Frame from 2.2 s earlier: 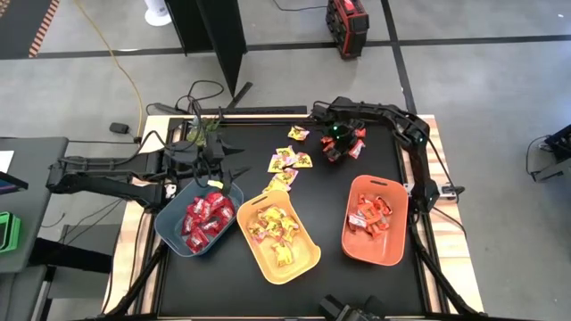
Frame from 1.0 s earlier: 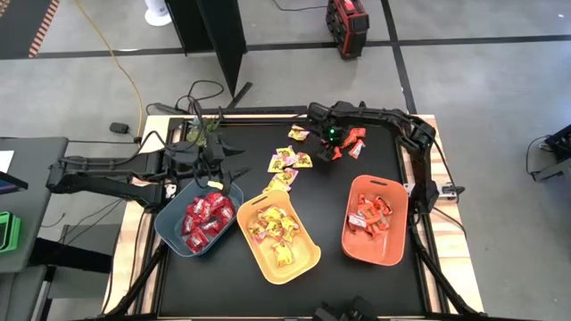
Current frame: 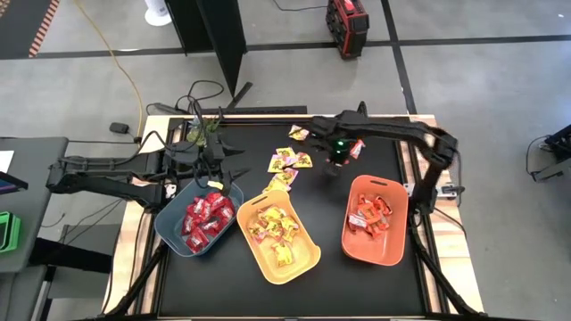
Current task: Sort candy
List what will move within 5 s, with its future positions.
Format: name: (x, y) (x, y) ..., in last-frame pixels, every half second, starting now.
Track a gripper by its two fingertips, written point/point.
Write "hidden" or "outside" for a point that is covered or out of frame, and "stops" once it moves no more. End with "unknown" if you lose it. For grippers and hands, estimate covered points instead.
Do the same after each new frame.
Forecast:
orange wrapped candy: (340, 161) (376, 206) (375, 221) hidden hidden hidden hidden hidden hidden hidden hidden
yellow candy packet: (277, 163) (277, 163) (277, 163) (277, 163) (277, 163) (277, 163) (277, 163) (277, 163) (277, 161) (277, 159) (286, 178)
yellow candy packet: (286, 155) (286, 155) (286, 155) (286, 155) (286, 155) (286, 155) (286, 155) (288, 156) (291, 155) (294, 155) (305, 175)
robot's left gripper: (246, 151)/(251, 169) (252, 156)/(257, 173) (275, 147)/(282, 163) (284, 143)/(291, 155) (290, 124)/(301, 130) (289, 127)/(300, 134) (283, 142)/(290, 153) (283, 147)/(287, 157) (282, 151)/(284, 157) (289, 147)/(289, 148) (304, 159)/(304, 162)
robot's right gripper: (338, 162)/(339, 162) (371, 191)/(372, 190) (380, 215)/(385, 204) (354, 207)/(359, 188) (348, 192)/(354, 173) stops

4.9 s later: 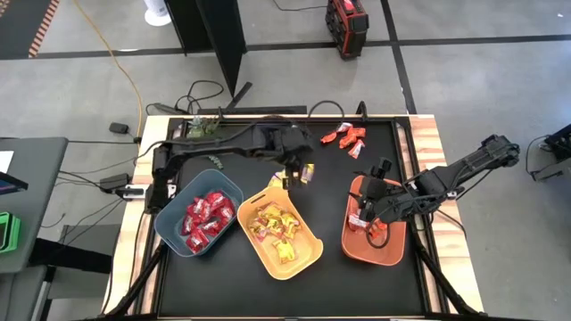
yellow candy packet: (285, 178) (288, 177) (280, 212) hidden (279, 211) stops
robot's left gripper: (304, 162)/(304, 164) (303, 157)/(303, 157) (276, 211)/(276, 211) (269, 211)/(268, 218) (284, 164)/(286, 180) (285, 108)/(293, 114) (296, 108)/(305, 114) (292, 123)/(300, 129) (304, 106)/(309, 117) (274, 142)/(276, 152) (252, 146)/(254, 157)
robot's right gripper: (348, 192)/(354, 172) (348, 192)/(354, 172) (347, 187)/(355, 168) (346, 181)/(355, 163) (342, 183)/(351, 164) (342, 182)/(350, 164) (341, 181)/(349, 162) (341, 182)/(349, 163) (336, 153)/(348, 137) (333, 136)/(339, 120) (328, 147)/(328, 132)

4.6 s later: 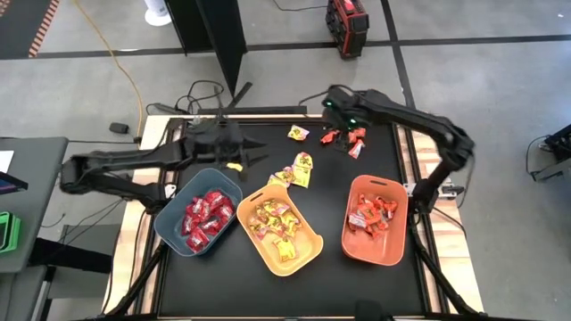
orange wrapped candy: (328, 137) hidden hidden hidden (354, 162) hidden hidden (359, 211) stops
robot's left gripper: (267, 145)/(270, 154) (249, 148)/(252, 158) (246, 149)/(249, 160) (246, 150)/(249, 160) (250, 148)/(253, 158) (259, 146)/(263, 155) (260, 142)/(265, 154) (274, 119)/(282, 131) (292, 116)/(302, 124) (292, 121)/(303, 128) (293, 125)/(302, 133)
robot's right gripper: (335, 139)/(339, 123) (328, 148)/(328, 134) (329, 146)/(328, 134) (331, 142)/(331, 141) (341, 147)/(341, 147) (375, 193)/(375, 193) (370, 217)/(374, 205) (358, 204)/(362, 187) (345, 187)/(352, 168) stops

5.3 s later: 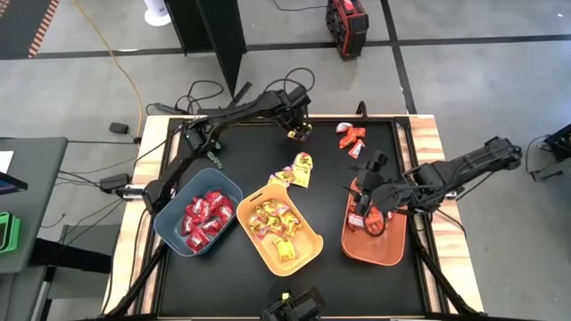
yellow candy packet: (298, 133) (298, 133) (298, 133) (297, 133) (297, 134) (296, 135) (292, 148) (288, 167) (280, 210) (276, 239) (276, 239)
robot's left gripper: (294, 128)/(303, 136) (290, 102)/(298, 114) (275, 98)/(282, 113) (261, 104)/(266, 122) (250, 103)/(256, 121) (250, 105)/(256, 123) (249, 106)/(254, 124) (247, 101)/(253, 118) (244, 101)/(252, 118) (243, 101)/(250, 118) (248, 113)/(255, 130)
robot's right gripper: (342, 185)/(349, 167) (320, 163)/(326, 145) (303, 138)/(307, 123) (301, 143)/(303, 130) (299, 145)/(300, 133) (299, 140)/(300, 138) (302, 130)/(302, 130) (292, 179)/(292, 179) (280, 219)/(277, 211) (288, 193)/(284, 175) (304, 162)/(308, 149)

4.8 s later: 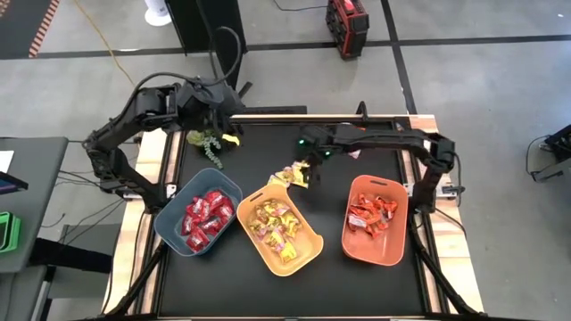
yellow candy packet: (301, 177) (301, 177) (301, 178) (301, 178) (299, 177) (297, 177) (297, 177) (297, 179) (294, 185) (285, 197) (275, 205)
yellow candy packet: (302, 160) (302, 160) (302, 160) (299, 157) (292, 190) (289, 219) (292, 227) stops
robot's left gripper: (245, 107)/(252, 125) (250, 124)/(257, 140) (249, 142)/(256, 155) (248, 146)/(256, 158) (248, 144)/(256, 156) (250, 143)/(259, 154) stops
robot's right gripper: (299, 172)/(299, 156) (307, 164)/(312, 152) (303, 162)/(305, 157) (301, 153)/(301, 153) (298, 186)/(298, 186) (289, 216)/(285, 204) (301, 185)/(299, 168) (301, 186)/(300, 171) (300, 173)/(300, 172) (288, 209)/(287, 207) (282, 222)/(275, 203)

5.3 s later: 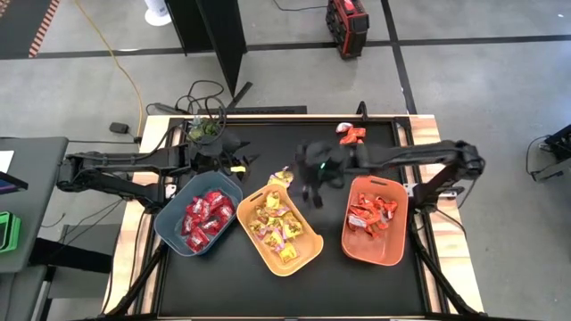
robot's left gripper: (252, 142)/(260, 154) (252, 143)/(259, 156) (245, 138)/(253, 151) (243, 132)/(252, 143) (244, 131)/(252, 143) (246, 114)/(254, 127) (252, 107)/(258, 121) (253, 104)/(259, 118) (233, 87)/(245, 95) (224, 87)/(236, 93) (225, 83)/(237, 89)
robot's right gripper: (288, 194)/(284, 171) (339, 133)/(348, 118) (347, 150)/(355, 136) (352, 142)/(361, 131) (348, 141)/(357, 129) (332, 128)/(341, 116) (328, 119)/(335, 105) (328, 109)/(334, 95) (329, 105)/(339, 96) (337, 113)/(347, 103) (347, 136)/(359, 131)

